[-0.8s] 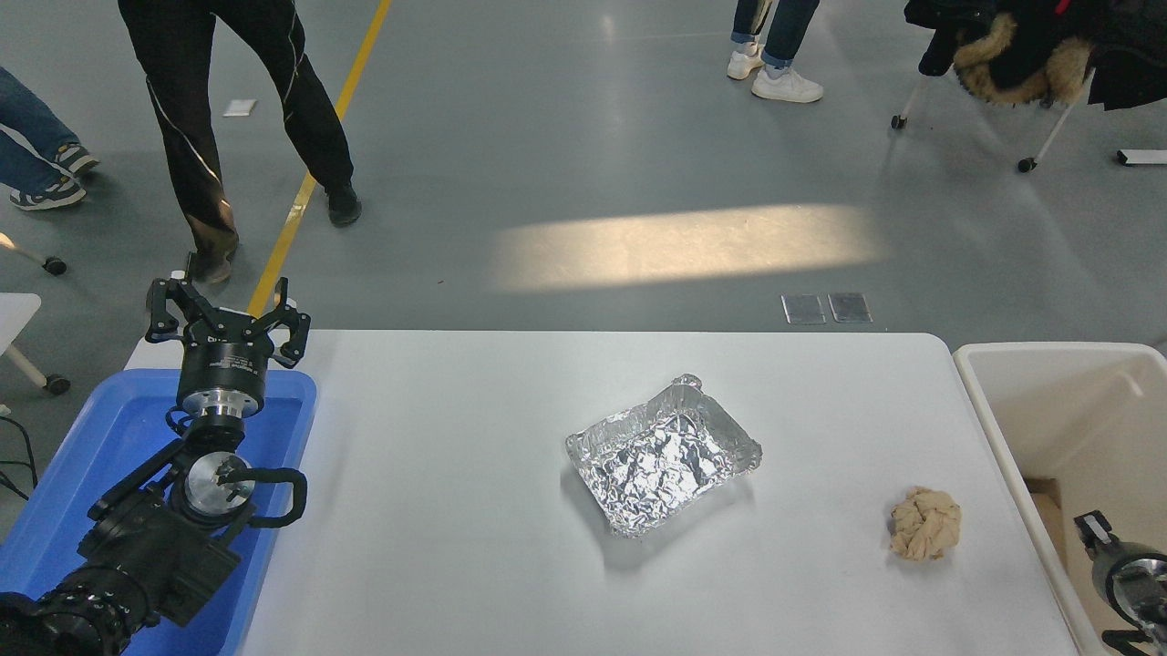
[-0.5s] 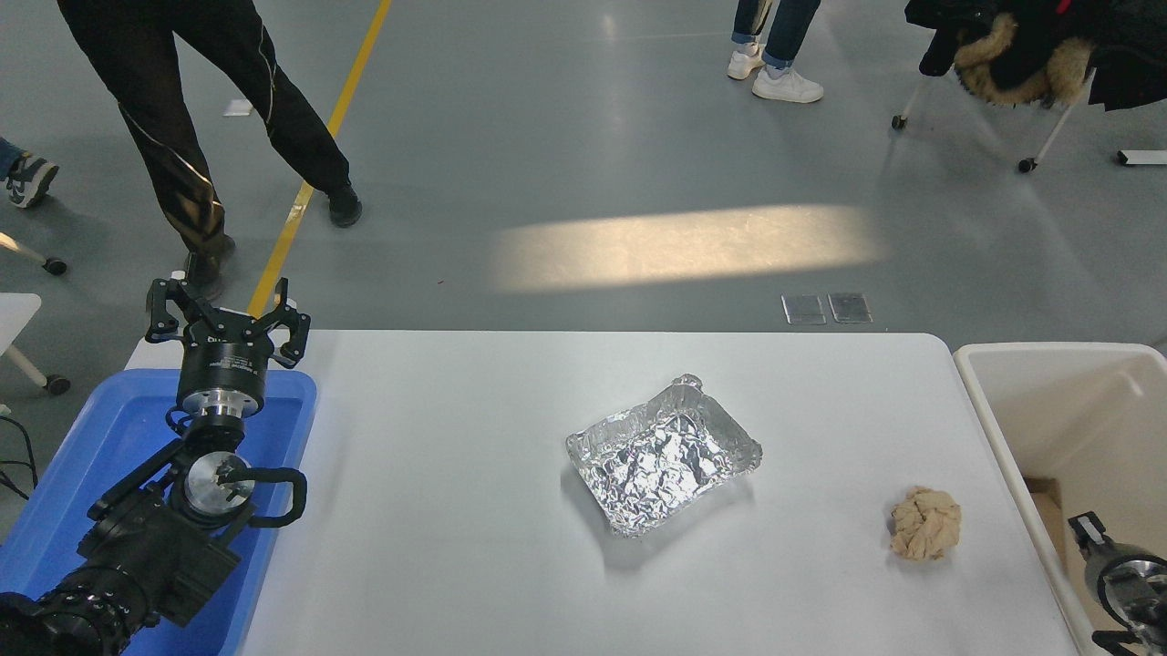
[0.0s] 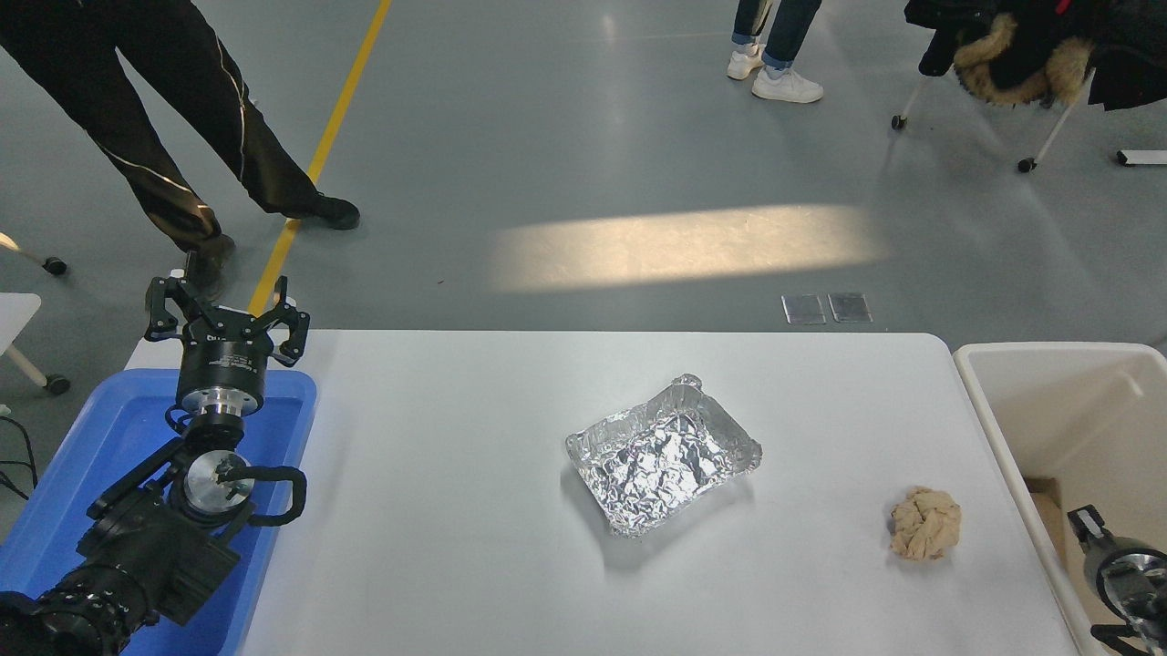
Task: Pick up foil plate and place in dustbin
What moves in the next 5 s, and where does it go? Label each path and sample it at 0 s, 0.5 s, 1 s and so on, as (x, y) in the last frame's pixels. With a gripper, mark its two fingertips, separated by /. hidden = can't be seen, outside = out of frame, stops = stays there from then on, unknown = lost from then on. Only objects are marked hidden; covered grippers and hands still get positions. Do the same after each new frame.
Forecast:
robot's right gripper: (1096, 547)/(1096, 547) (1104, 452)/(1142, 510) (998, 333)/(1067, 385) (878, 300)/(968, 341) (823, 261)/(932, 298) (815, 329)/(905, 367) (797, 406)/(855, 460) (738, 479)/(782, 538) (712, 463)/(747, 520) (728, 490)/(728, 490) (710, 489)/(710, 489)

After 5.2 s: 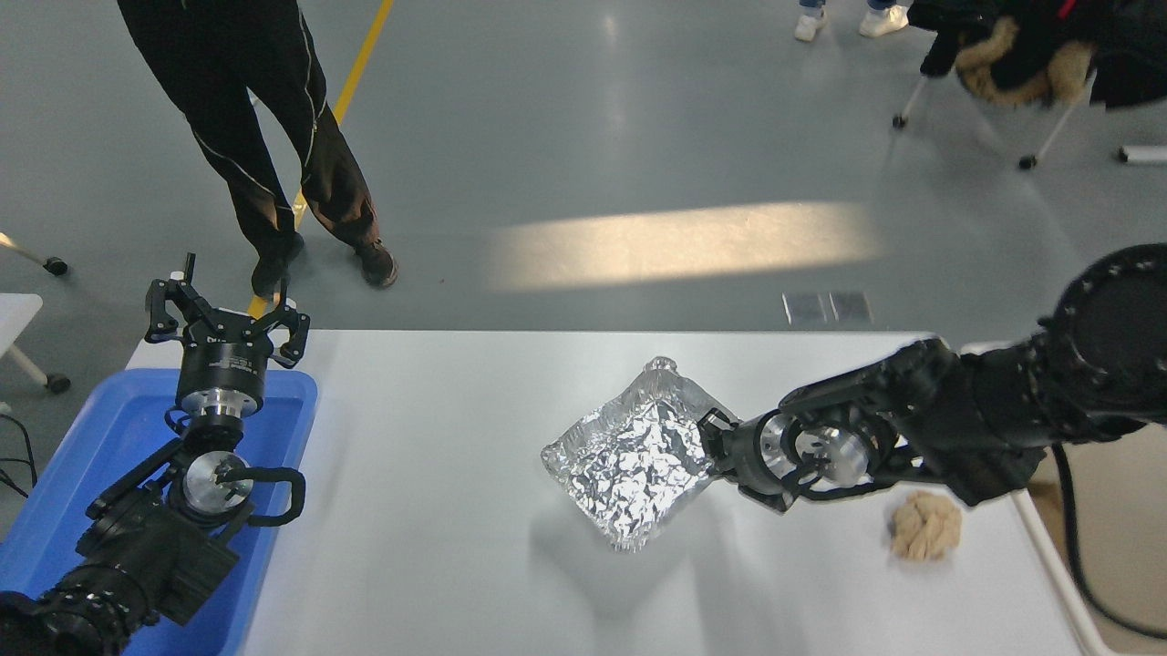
crumpled foil plate: (644, 454) (711, 357) (765, 301) (877, 320) (1039, 403) (1122, 473) (1111, 522) hidden hidden hidden hidden
robot's right gripper: (716, 468)/(716, 468) (807, 335)/(807, 335) (860, 265)/(860, 265) (985, 322)/(985, 322) (1129, 434)/(1129, 434) outside outside outside (1090, 365)/(1145, 429) (916, 359)/(1001, 397) (816, 295)/(924, 318)

